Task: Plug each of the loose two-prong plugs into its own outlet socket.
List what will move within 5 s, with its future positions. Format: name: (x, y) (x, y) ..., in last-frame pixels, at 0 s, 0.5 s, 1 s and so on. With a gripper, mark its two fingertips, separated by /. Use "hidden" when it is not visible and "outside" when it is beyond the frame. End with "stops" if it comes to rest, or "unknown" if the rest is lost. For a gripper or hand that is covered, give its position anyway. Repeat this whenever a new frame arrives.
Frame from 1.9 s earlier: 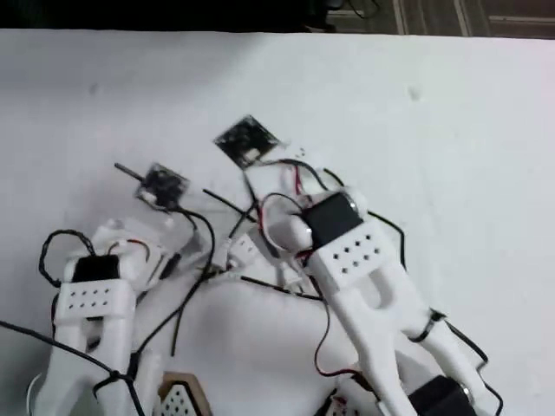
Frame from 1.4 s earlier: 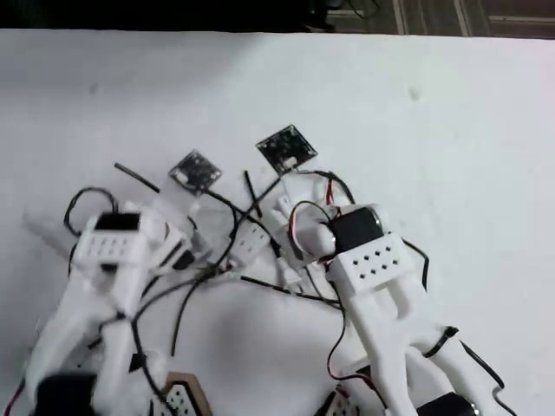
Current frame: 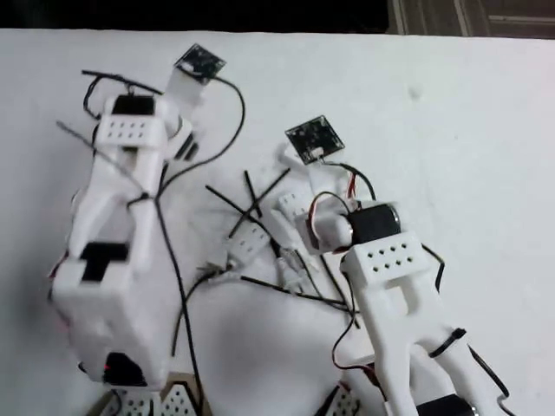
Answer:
white two-prong plug with black cord: (179, 111) hidden (227, 130) stops
white two-prong plug with black cord: (221, 254) (221, 254) (221, 254) (221, 254) (221, 254) (221, 254) (221, 254) (221, 254) (225, 245) hidden (334, 247)
left gripper: (166, 133)/(186, 145) (191, 133)/(212, 146) (201, 136)/(223, 146) (175, 138)/(196, 153) (152, 186)/(173, 202) (126, 238)/(147, 249) (115, 262)/(136, 271) (116, 265)/(138, 275) stops
right gripper: (302, 230)/(320, 215) (303, 231)/(321, 217) (303, 231)/(321, 217) (298, 237)/(316, 222) (270, 263)/(288, 245) (234, 276)/(252, 259) (208, 271)/(229, 253) (208, 263)/(226, 248) (216, 255)/(232, 244) (273, 247)/(288, 239) (321, 255)/(336, 248)

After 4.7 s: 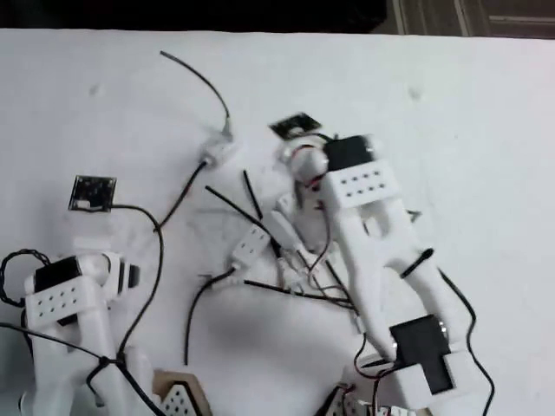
white two-prong plug with black cord: hidden (334, 247) (348, 256) (352, 265) (350, 272) (348, 274) (346, 276) (348, 273) (353, 266) (352, 262) (346, 265)
right gripper: (310, 245)/(324, 238) (329, 262)/(343, 255) (343, 267)/(358, 261) (344, 269)/(365, 262) (339, 272)/(364, 264) (339, 279)/(361, 270) (338, 282)/(356, 274) (341, 280)/(357, 272) (346, 275)/(362, 266) (346, 272)/(362, 263) (340, 273)/(358, 263)

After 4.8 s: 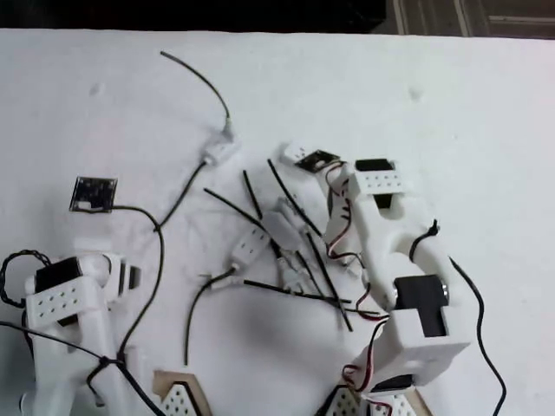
white outlet socket with black cord: (250, 246) (250, 246) (250, 246) (248, 246) (248, 246) (248, 246) (248, 246) (248, 246) (246, 244) (241, 238) (238, 236)
white two-prong plug with black cord: (347, 263) (344, 266) (336, 275) (329, 281) (322, 262) (338, 246) (351, 241) (352, 246) (353, 249) (353, 248) (326, 247)
left gripper: (116, 267)/(139, 276) (116, 267)/(139, 276) (116, 267)/(139, 276) (116, 267)/(139, 276) (116, 267)/(139, 276) (136, 252)/(159, 262) (168, 240)/(191, 254) (211, 239)/(231, 260) (230, 238)/(247, 264) (212, 238)/(225, 262) (189, 231)/(204, 250)
right gripper: (342, 272)/(359, 263) (337, 274)/(355, 264) (329, 284)/(348, 273) (324, 289)/(340, 281) (316, 270)/(332, 262) (331, 253)/(347, 248) (343, 247)/(359, 243) (343, 253)/(360, 249) (343, 256)/(361, 252) (343, 255)/(361, 251) (317, 254)/(334, 248)

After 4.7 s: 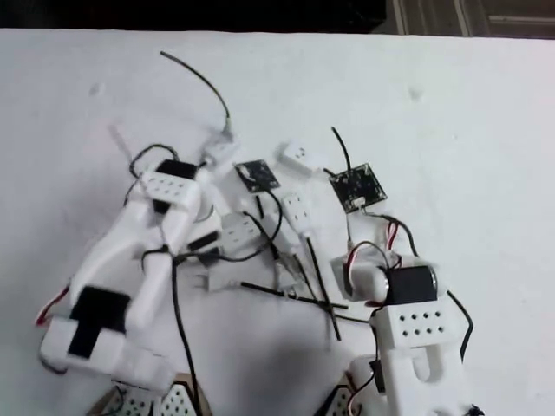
white outlet socket with black cord: (238, 236) (238, 236) (238, 236) (238, 236) (238, 236) (238, 236) (238, 236) (237, 237) (237, 237) (239, 239) (243, 247)
white two-prong plug with black cord: (353, 248) (308, 247) (278, 251) (268, 264) (262, 257) (257, 239) (252, 224) (245, 225) (246, 226) (248, 229) (250, 236)
left gripper: (206, 237)/(216, 261) (178, 227)/(196, 243) (173, 227)/(198, 238) (204, 244)/(234, 254) (193, 248)/(224, 254) (155, 242)/(183, 243) (124, 237)/(150, 235) stops
right gripper: (343, 255)/(361, 250) (300, 253)/(316, 246) (267, 258)/(284, 248) (253, 273)/(269, 262) (245, 266)/(261, 255) (241, 243)/(258, 234) (237, 226)/(255, 218) (237, 226)/(254, 221) (237, 227)/(254, 222) (239, 232)/(256, 226) (241, 238)/(258, 232)

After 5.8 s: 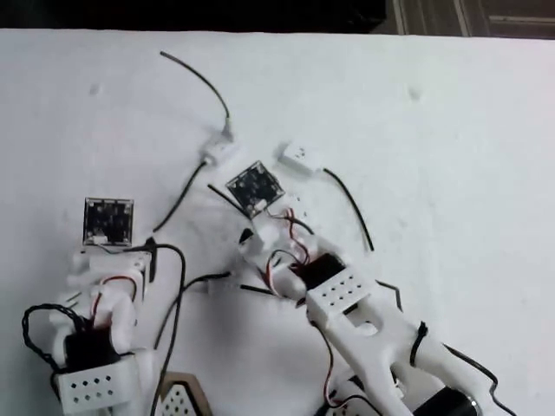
white outlet socket with black cord: (251, 260) (249, 261) (248, 262) (247, 263) (247, 262) (246, 260) (246, 259) (229, 228) (206, 185) (204, 177) (203, 176)
white two-prong plug with black cord: (254, 248) (255, 249) (256, 249) (258, 250) (259, 250) (257, 247) (256, 245) (240, 215) (215, 173) (201, 161) (212, 165)
left gripper: (126, 240)/(152, 238) (129, 241)/(156, 240) (133, 241)/(160, 241) (159, 246)/(184, 251) (201, 252)/(222, 265) (216, 250)/(234, 266) (231, 248)/(246, 267) (219, 219)/(235, 237) (195, 176)/(214, 192) (188, 164)/(208, 175) (178, 178)/(201, 190)
right gripper: (244, 249)/(262, 243) (245, 253)/(263, 244) (246, 257)/(265, 245) (263, 267)/(281, 251) (290, 277)/(308, 259) (299, 273)/(319, 257) (308, 269)/(329, 254) (312, 268)/(333, 253) (312, 267)/(333, 252) (312, 264)/(333, 250) (307, 264)/(328, 249)

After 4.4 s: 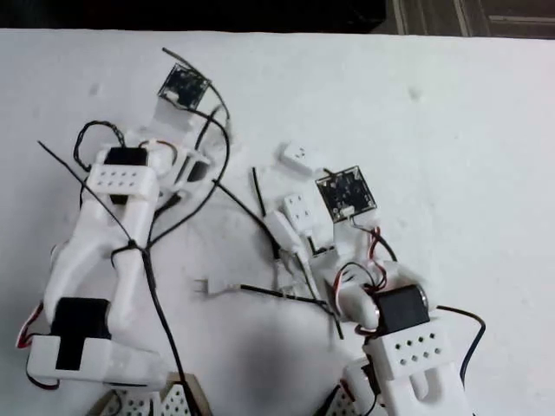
white two-prong plug with black cord: (199, 160) (208, 162) (228, 175) (232, 178) stops
white two-prong plug with black cord: (220, 285) (220, 285) (220, 285) (220, 285) (220, 285) (220, 285) (220, 285) (220, 285) (224, 288) (228, 292) (232, 296)
left gripper: (190, 163)/(209, 173) (180, 168)/(202, 180) (170, 217)/(196, 229) (174, 250)/(201, 262) (168, 255)/(195, 266) (148, 251)/(175, 259) (143, 250)/(171, 257) stops
right gripper: (312, 264)/(333, 250) (312, 264)/(333, 250) (286, 265)/(308, 248) (275, 255)/(296, 240) (260, 268)/(281, 251) (232, 289)/(250, 269) (218, 292)/(235, 272) (217, 295)/(229, 276) (221, 298)/(231, 281) (225, 301)/(235, 285) (229, 304)/(239, 289)

